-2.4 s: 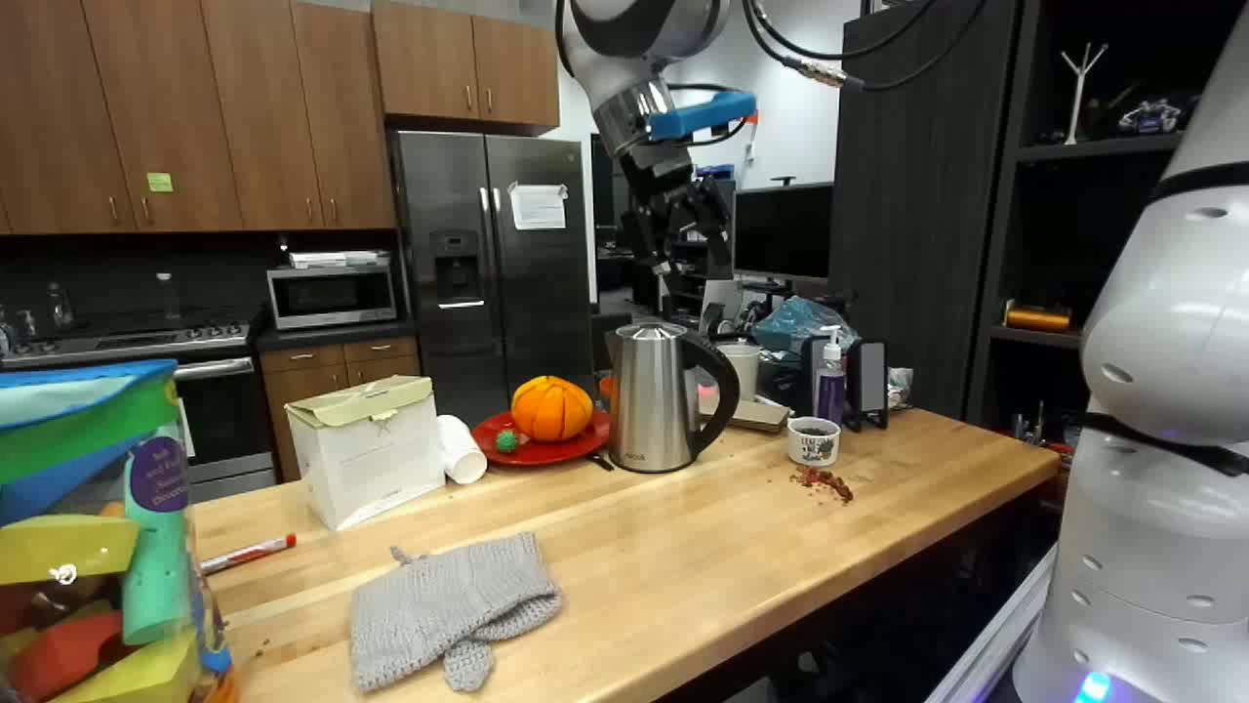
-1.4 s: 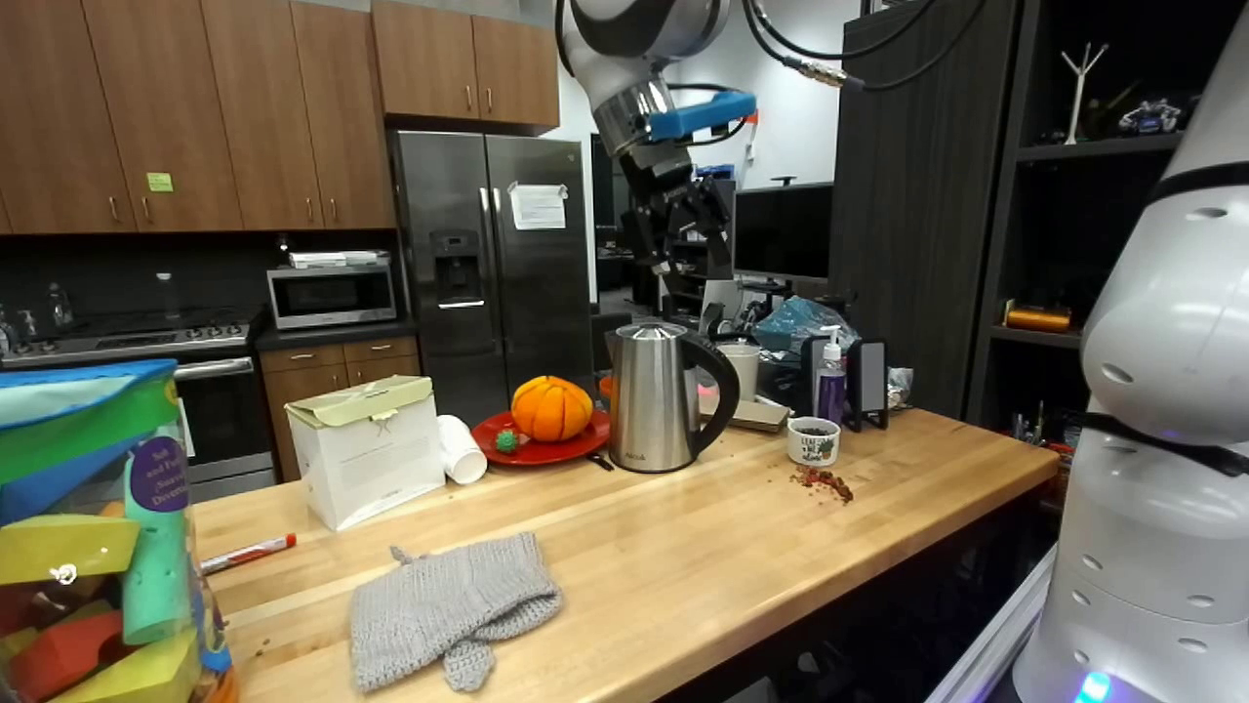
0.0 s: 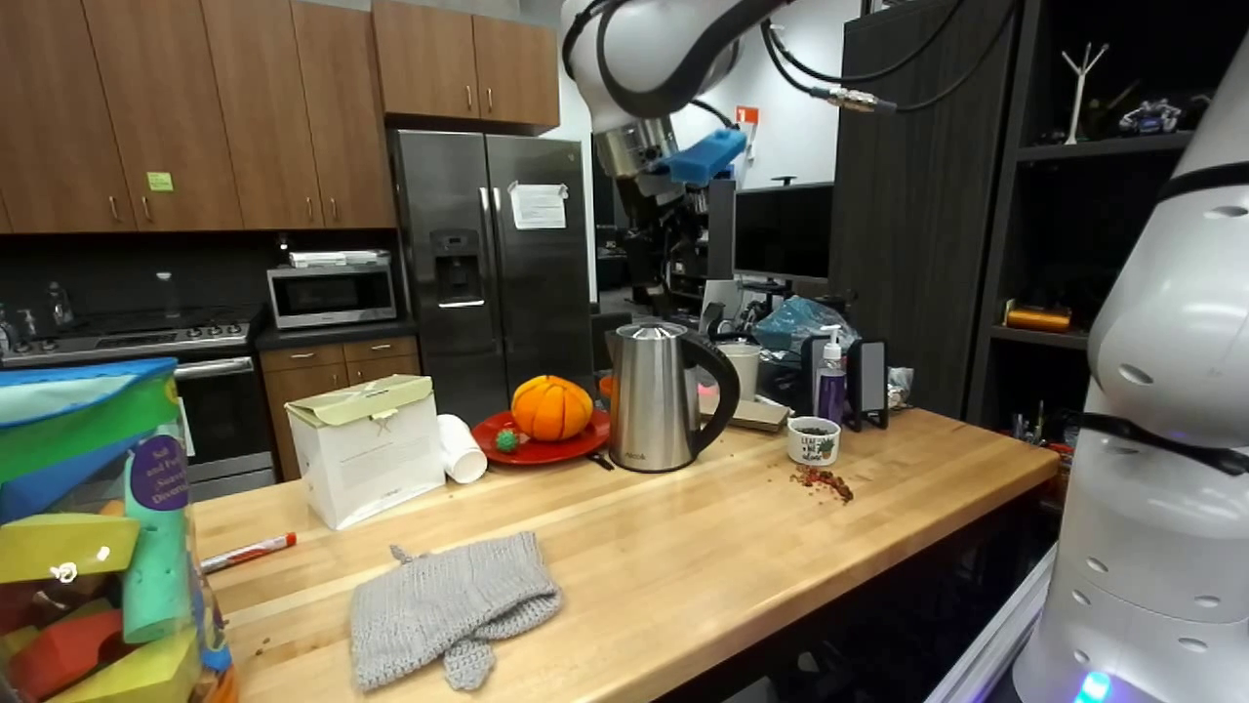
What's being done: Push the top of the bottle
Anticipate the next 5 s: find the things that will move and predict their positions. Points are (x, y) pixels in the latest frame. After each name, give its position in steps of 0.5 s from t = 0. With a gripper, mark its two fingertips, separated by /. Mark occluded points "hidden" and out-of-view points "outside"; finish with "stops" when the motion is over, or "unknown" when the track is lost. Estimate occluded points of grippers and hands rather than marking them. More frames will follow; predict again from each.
gripper: (694, 280)/(668, 310) (729, 305)/(725, 329) (758, 308)/(761, 331) (760, 307)/(761, 331) (756, 307)/(761, 331) (773, 330)/(792, 345) (782, 333)/(810, 345) (784, 336)/(817, 352) (792, 345)/(827, 363) (798, 349)/(834, 368) (805, 349)/(841, 368)

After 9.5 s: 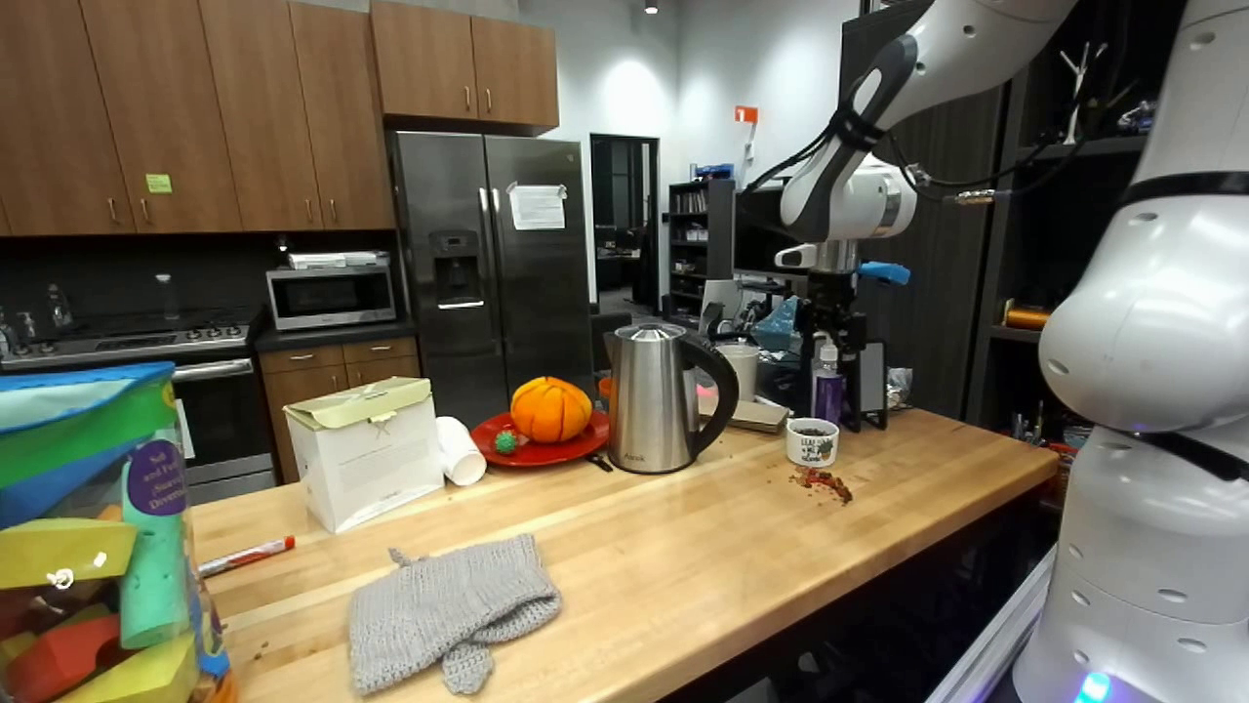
gripper: (810, 359)/(842, 374) (811, 359)/(844, 374) (811, 361)/(844, 375) (811, 363)/(845, 376) (813, 363)/(846, 376) (829, 359)/(864, 372) (836, 346)/(871, 361) (838, 336)/(871, 352) (841, 311)/(871, 330) (844, 286)/(873, 308) (832, 265)/(863, 291)

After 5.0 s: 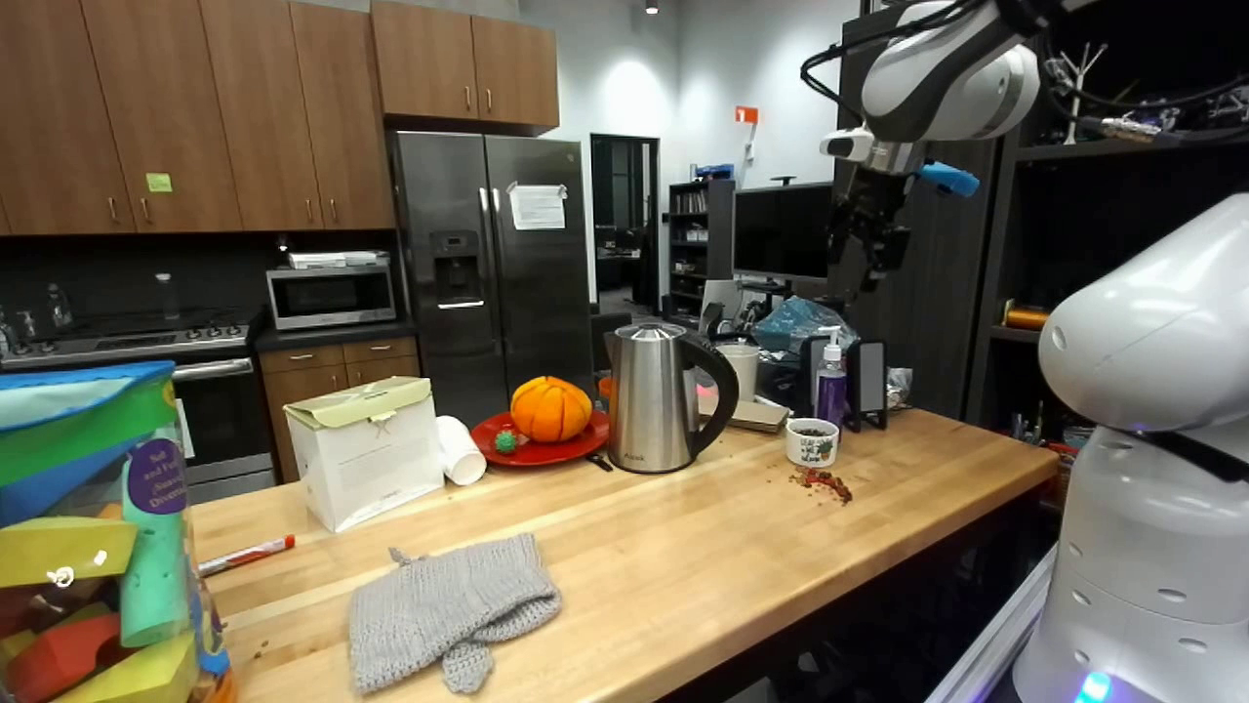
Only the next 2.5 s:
gripper: (832, 265)/(863, 291) (796, 261)/(832, 290) (773, 250)/(804, 285) stops

